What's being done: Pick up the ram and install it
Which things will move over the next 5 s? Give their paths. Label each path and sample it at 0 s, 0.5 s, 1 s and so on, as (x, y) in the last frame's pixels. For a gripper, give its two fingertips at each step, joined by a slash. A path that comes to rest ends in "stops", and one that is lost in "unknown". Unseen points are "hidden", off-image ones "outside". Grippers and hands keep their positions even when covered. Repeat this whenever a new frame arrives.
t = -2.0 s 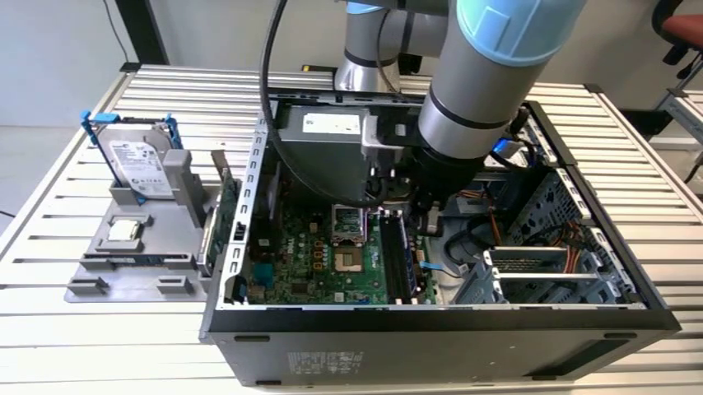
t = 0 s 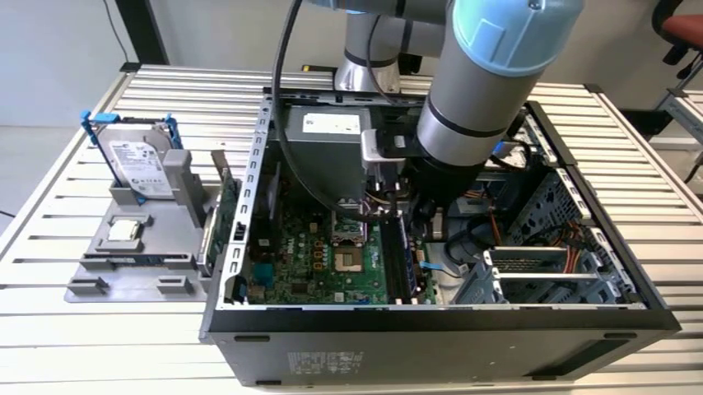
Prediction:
gripper: (411, 228)/(411, 228) (410, 235)/(410, 235) (409, 238)/(409, 238) (409, 243)/(409, 243) (408, 247)/(408, 247) (407, 248)/(407, 248) (411, 239)/(411, 239) (414, 230)/(414, 230) (418, 219)/(418, 219) (422, 208)/(422, 208) (426, 196)/(426, 196)

